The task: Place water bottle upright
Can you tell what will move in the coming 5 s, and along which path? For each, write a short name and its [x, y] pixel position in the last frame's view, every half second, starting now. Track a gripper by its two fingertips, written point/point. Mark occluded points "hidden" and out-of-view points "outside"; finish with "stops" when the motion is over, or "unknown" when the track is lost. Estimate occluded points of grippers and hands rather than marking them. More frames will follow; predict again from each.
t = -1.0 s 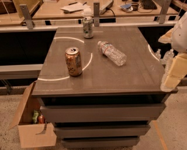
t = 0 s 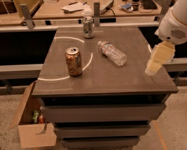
clear plastic water bottle: [113, 54] [113, 54] [113, 54] [113, 54] [113, 54] [113, 54] [113, 54] [112, 52] [110, 47] [113, 40] [115, 34]
robot gripper: [149, 73]/[156, 33] [137, 65]/[150, 35] [124, 57]/[143, 36] [113, 51]/[136, 38] [104, 50]/[127, 40] [98, 52]/[120, 41] [97, 54]/[114, 45] [99, 51]/[108, 44] [98, 45]/[107, 38] [101, 37]/[108, 30] [104, 30]/[110, 21]

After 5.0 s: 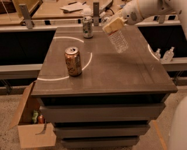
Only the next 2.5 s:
clear plastic water bottle: [115, 34] [116, 37] [116, 39] [116, 41] [117, 44] [119, 43]
robot gripper: [104, 30]/[110, 21] [108, 33]/[113, 23] [110, 36]/[115, 26] [111, 38]/[115, 28] [112, 41]/[116, 31] [116, 49]/[124, 27]

